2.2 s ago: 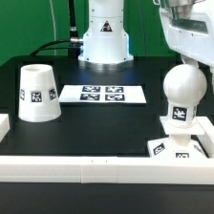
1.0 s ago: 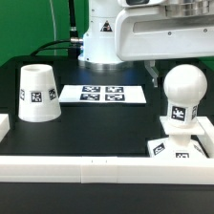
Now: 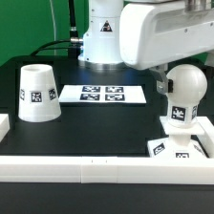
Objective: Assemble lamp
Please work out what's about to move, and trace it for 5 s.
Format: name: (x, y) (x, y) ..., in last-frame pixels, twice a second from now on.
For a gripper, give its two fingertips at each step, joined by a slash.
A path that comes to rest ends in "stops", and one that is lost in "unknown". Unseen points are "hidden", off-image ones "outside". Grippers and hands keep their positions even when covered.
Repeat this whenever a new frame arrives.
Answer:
white lamp base: (179, 143) (179, 143) (178, 143) (178, 143) (178, 143) (178, 144) (177, 144) (179, 143) (182, 142) (186, 142) (186, 143)
gripper: (170, 90)/(203, 78) (176, 91)/(194, 78) (187, 95)/(187, 82) (194, 96)/(176, 84) (190, 96)/(175, 85) (185, 96)/(178, 85) (173, 95)/(186, 85) (167, 94)/(192, 86) (165, 91)/(202, 87) (167, 88)/(209, 90) (168, 87)/(209, 91)

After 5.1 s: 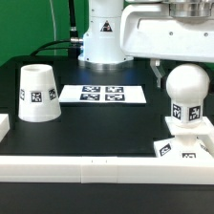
white lamp base: (186, 143) (186, 142) (183, 141) (180, 140) stops
gripper: (169, 87)/(209, 92) (174, 86)/(208, 93) (184, 85)/(204, 96) (184, 83)/(207, 96) (188, 77)/outside (186, 79)/outside (172, 63)/outside (104, 68)/(143, 70) (105, 69)/(143, 71) (67, 60)/(102, 59) (50, 56)/(84, 55)

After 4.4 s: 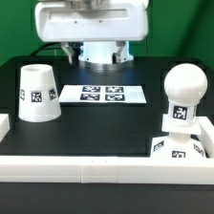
white lamp shade: (39, 94) (39, 94) (39, 94) (39, 94) (42, 93) (47, 92) (57, 88) (72, 84) (86, 79) (121, 51) (149, 32)
gripper: (77, 62)/(112, 62) (50, 56)/(84, 55) (47, 65)/(81, 63) (43, 74)/(77, 73) (51, 75)/(71, 75) (60, 74)/(63, 74) (77, 74)/(79, 74) (103, 58)/(106, 58) (103, 59)/(105, 59) (136, 23)/(139, 23) (160, 9)/(164, 8)

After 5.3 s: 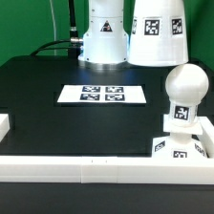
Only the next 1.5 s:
white lamp bulb: (186, 94) (183, 94) (180, 94) (181, 94)
white lamp base: (181, 141) (178, 141) (175, 140) (176, 141)
white lamp shade: (158, 28) (169, 46) (180, 64) (180, 88)
gripper: (177, 0)/outside (197, 12)/(201, 11) (202, 35)/(205, 35) (181, 40)/outside

